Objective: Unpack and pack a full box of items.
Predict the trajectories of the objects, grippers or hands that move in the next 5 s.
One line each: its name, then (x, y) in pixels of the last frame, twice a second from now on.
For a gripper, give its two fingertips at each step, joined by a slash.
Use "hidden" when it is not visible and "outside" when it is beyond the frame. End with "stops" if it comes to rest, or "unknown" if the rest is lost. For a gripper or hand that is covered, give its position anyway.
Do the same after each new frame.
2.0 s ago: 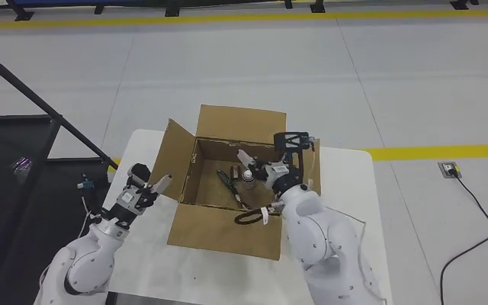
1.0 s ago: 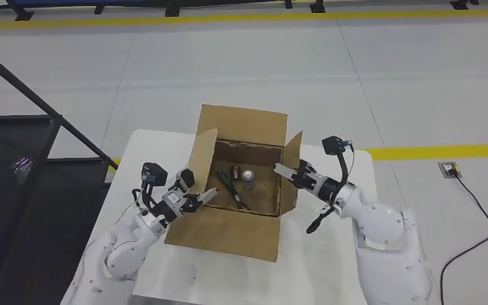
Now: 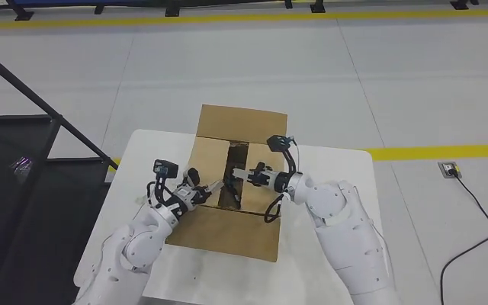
robot's left gripper: (194, 171)/(224, 183) (151, 171)/(181, 184) (153, 216)/(170, 238) (172, 229)/(183, 252) (169, 226)/(181, 251) (178, 241)/(173, 243) (182, 237)/(167, 234) (181, 216)/(162, 227) (201, 199)/(194, 211) (215, 187)/(217, 191) (222, 183)/(230, 183)
robot's right gripper: (232, 172)/(258, 169) (232, 168)/(257, 165) (236, 158)/(261, 158) (269, 120)/(288, 136) (270, 116)/(288, 135) (282, 110)/(298, 132) (279, 111)/(288, 134) (290, 109)/(289, 129) (296, 114)/(286, 131) (284, 122)/(282, 146) (269, 134)/(274, 161)

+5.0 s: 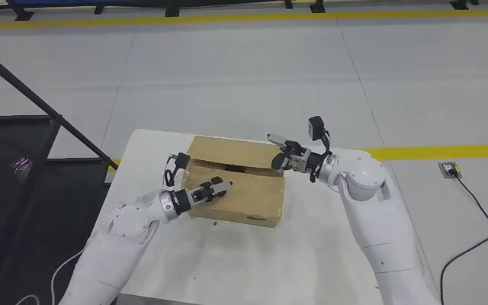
clear tape strip: (164, 188) (164, 188) (164, 188) (164, 188) (162, 185) (152, 170) (146, 157) (155, 154) (165, 151) (179, 147) (200, 154)
robot's left gripper: (222, 183)/(230, 183) (214, 173)/(217, 174) (170, 164)/(160, 165) (152, 177)/(130, 170) (167, 199)/(145, 184) (164, 176)/(139, 161) (147, 153)/(127, 141) (147, 145)/(130, 137) (164, 145)/(152, 140) (184, 148)/(180, 143) (205, 147)/(205, 137)
robot's right gripper: (269, 134)/(274, 161) (264, 147)/(271, 174) (263, 149)/(270, 174) (263, 149)/(270, 174) (263, 149)/(270, 174) (263, 149)/(270, 174) (263, 149)/(270, 174) (265, 150)/(270, 175) (266, 153)/(272, 178) (268, 153)/(272, 178) (277, 170)/(273, 188)

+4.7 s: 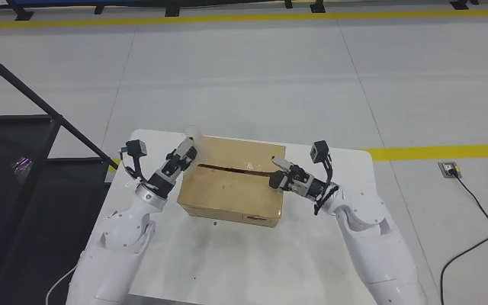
clear tape strip: (194, 146) (204, 159) (213, 168) (217, 168) stops
robot's left gripper: (192, 146)/(190, 139) (209, 147)/(210, 137) (204, 148)/(198, 140) (217, 164)/(216, 154) (218, 163)/(216, 154) (188, 153)/(174, 145) (167, 163)/(138, 151) (186, 163)/(165, 148) (195, 164)/(179, 147) stops
robot's right gripper: (274, 156)/(272, 178) (270, 172)/(270, 192) (269, 159)/(264, 186) (262, 157)/(263, 187) (256, 159)/(264, 183) (252, 166)/(253, 167) (251, 157)/(251, 157) (253, 158)/(255, 159) (251, 158)/(259, 165) (269, 143)/(277, 154) (249, 153)/(254, 157)

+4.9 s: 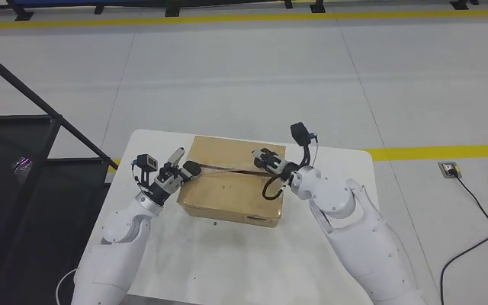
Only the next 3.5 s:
brown cardboard box: (233, 180) (233, 180) (233, 180) (241, 181) (245, 181) stops
clear tape strip: (220, 170) (220, 172) (220, 172) (228, 176) (231, 178) stops
robot's left gripper: (197, 165)/(180, 148) (193, 163)/(174, 147) (175, 170)/(156, 155) (192, 177)/(175, 162) (196, 181)/(179, 167) (192, 181)/(174, 167) (190, 179)/(170, 165) (188, 177)/(167, 164)
robot's right gripper: (251, 150)/(257, 154) (250, 163)/(252, 165) (248, 166)/(248, 166) (232, 167)/(232, 168) (203, 173)/(204, 173) (201, 169)/(201, 170) (221, 168)/(221, 168) (252, 164)/(253, 164)

